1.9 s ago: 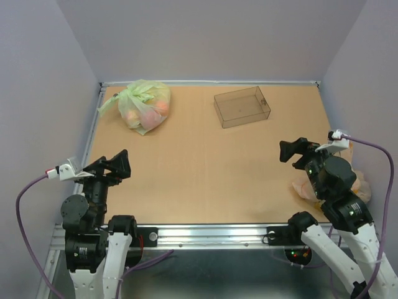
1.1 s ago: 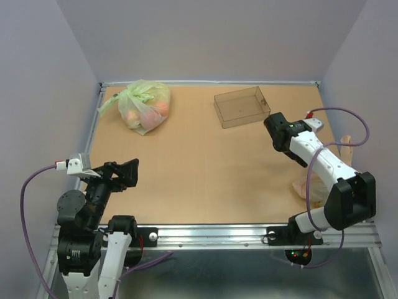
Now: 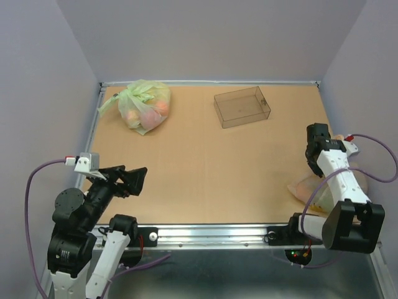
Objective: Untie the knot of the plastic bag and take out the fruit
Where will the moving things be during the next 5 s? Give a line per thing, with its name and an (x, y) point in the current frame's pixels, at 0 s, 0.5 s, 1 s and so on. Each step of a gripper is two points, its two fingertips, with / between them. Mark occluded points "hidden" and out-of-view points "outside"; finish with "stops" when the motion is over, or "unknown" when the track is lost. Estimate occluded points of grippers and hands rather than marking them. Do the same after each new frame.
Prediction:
pale orange plastic bag: (330, 188) (242, 176) (179, 190) (185, 196) (189, 196) (192, 197) (196, 190) (205, 165) (199, 162) (199, 161) (193, 157)
robot's left gripper: (126, 164)/(147, 166) (134, 161)/(153, 159) (144, 165)/(161, 161) (162, 174)/(174, 169) (174, 185)/(185, 181) (181, 191)/(192, 188) (187, 181)/(187, 181) (160, 154)/(160, 154) (170, 147)/(170, 147) (171, 146)/(171, 146) (154, 140)/(154, 140)
robot's right gripper: (320, 173)/(320, 173) (226, 170)/(226, 170) (210, 179)/(211, 178) (201, 173)/(218, 158) (184, 156)/(201, 147) (189, 179)/(190, 178) (201, 168)/(201, 168) (248, 147)/(248, 147) (220, 146)/(236, 139) (207, 151)/(217, 141) (231, 137)/(231, 137)

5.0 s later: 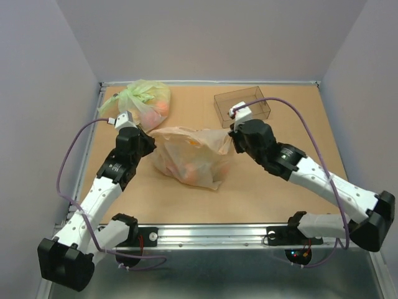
pale orange plastic bag: (192, 156) (195, 160) (195, 163) (195, 163) (194, 159) (187, 146) (183, 147) (180, 150) (178, 157) (177, 170) (179, 169)
robot's left gripper: (153, 139)/(153, 139) (151, 139)/(166, 134) (171, 129)/(191, 137) (171, 122)/(188, 138) (179, 123)/(186, 129) (156, 93)/(156, 93) (161, 128)/(161, 128) (155, 130)/(155, 130) (154, 139)/(154, 139) (151, 148)/(151, 148) (145, 149)/(160, 143)
robot's right gripper: (233, 135)/(233, 135) (223, 151)/(223, 151) (218, 156)/(218, 156) (216, 159)/(216, 159) (216, 158)/(216, 158) (232, 130)/(232, 130) (209, 132)/(223, 122) (176, 141)/(187, 131) (171, 139)/(185, 134) (197, 199)/(208, 194) (174, 182)/(189, 170)

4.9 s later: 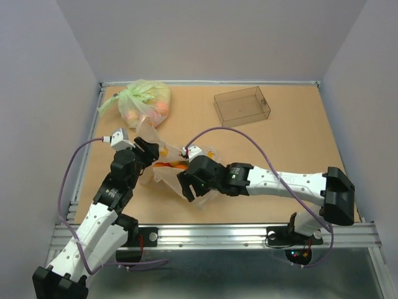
pale orange plastic bag: (178, 169) (181, 171) (183, 168) (185, 158) (188, 159) (186, 152) (183, 149) (183, 153) (183, 156) (181, 159) (179, 166)
robot's left gripper: (146, 149)/(157, 144) (143, 150)/(160, 144) (148, 151)/(165, 147) (151, 150)/(168, 147) (167, 156)/(176, 152) (150, 145)/(150, 145) (152, 133)/(152, 133) (158, 143)/(158, 143) (161, 145)/(161, 145) (160, 145)/(160, 145) (160, 157)/(162, 156)
robot's right gripper: (183, 193)/(197, 183) (172, 162)/(189, 146) (188, 155)/(190, 153) (189, 125)/(189, 125) (186, 128)/(186, 128) (212, 128)/(212, 128) (194, 129)/(205, 124) (184, 162)/(195, 154) (188, 170)/(198, 161) (170, 165)/(176, 159) (180, 188)/(180, 188)

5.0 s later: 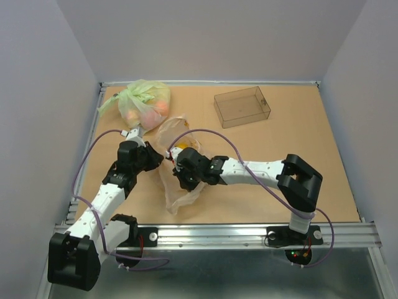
pale orange plastic bag: (179, 166) (181, 168) (183, 168) (183, 170) (186, 173) (187, 171) (188, 170) (188, 166) (189, 160) (188, 158) (182, 156)
orange persimmon: hidden hidden (179, 171) (181, 172) (184, 172) (187, 170) (190, 167) (189, 159) (189, 153) (188, 142) (191, 142)
robot's left gripper: (160, 157)/(162, 156) (156, 164)/(165, 159) (161, 163)/(161, 163) (163, 166)/(163, 166) (163, 168)/(163, 168) (163, 168)/(163, 168) (165, 169)/(165, 169) (165, 162)/(165, 162) (160, 142)/(160, 142) (163, 144)/(163, 144) (149, 141)/(149, 141)
robot's right gripper: (180, 188)/(180, 188) (171, 194)/(181, 183) (172, 156)/(186, 148) (168, 167)/(185, 160) (178, 176)/(195, 169) (185, 170)/(201, 166) (180, 175)/(192, 171) (182, 166)/(187, 163) (189, 153)/(195, 150) (189, 129)/(196, 127) (191, 138)/(197, 134)

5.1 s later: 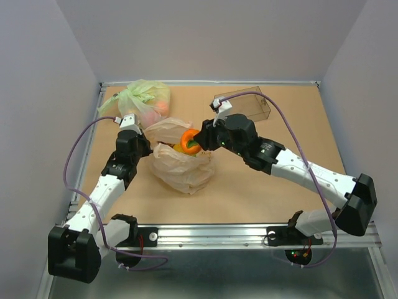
pale orange plastic bag: (181, 156) (181, 156) (178, 158) (175, 160) (173, 167) (175, 168) (179, 164) (179, 161) (182, 152) (183, 149) (185, 153)
orange persimmon: (192, 141) (234, 104) (234, 109) (233, 110) hidden (233, 110) stops
robot's left gripper: (149, 141)/(149, 141) (150, 142)/(153, 141) (150, 133)/(163, 134) (191, 166)/(195, 168) (192, 190)/(194, 190) (188, 188)/(190, 188) (173, 177)/(188, 174) (167, 174)/(175, 168) (159, 155)/(159, 155) (166, 149)/(166, 149) (168, 166)/(168, 166)
robot's right gripper: (194, 136)/(201, 132) (237, 100)/(244, 100) (238, 104)/(244, 105) (230, 95)/(248, 97) (185, 154)/(201, 145) (207, 153)/(208, 153) (212, 164)/(212, 164) (209, 167)/(209, 167) (209, 163)/(221, 162) (186, 139)/(200, 131) (182, 159)/(191, 153)

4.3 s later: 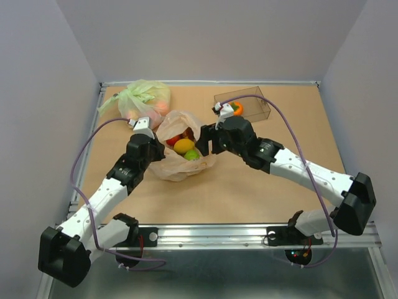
pale orange plastic bag: (182, 148) (184, 151) (186, 155) (187, 157) (183, 151) (183, 147) (184, 146) (185, 146) (184, 149) (183, 154) (184, 159)
round green fruit: (192, 156) (193, 158) (194, 160) (194, 161) (191, 154) (197, 108) (227, 105) (251, 110) stops
robot's left gripper: (164, 146)/(164, 146) (167, 163)/(167, 163) (169, 167)/(169, 167) (170, 167)/(170, 167) (165, 156)/(165, 156) (158, 146)/(158, 146) (160, 144)/(160, 144) (161, 145)/(161, 145) (168, 149)/(168, 149) (168, 163)/(168, 163) (170, 173)/(170, 173)
robot's right gripper: (195, 144)/(210, 138) (172, 146)/(182, 139) (190, 167)/(204, 159) (187, 164)/(203, 157) (185, 157)/(194, 152) (180, 116)/(191, 110) (243, 89)/(255, 90) (241, 96)/(259, 99) (185, 111)/(199, 103) (182, 164)/(189, 160) (181, 184)/(195, 174)

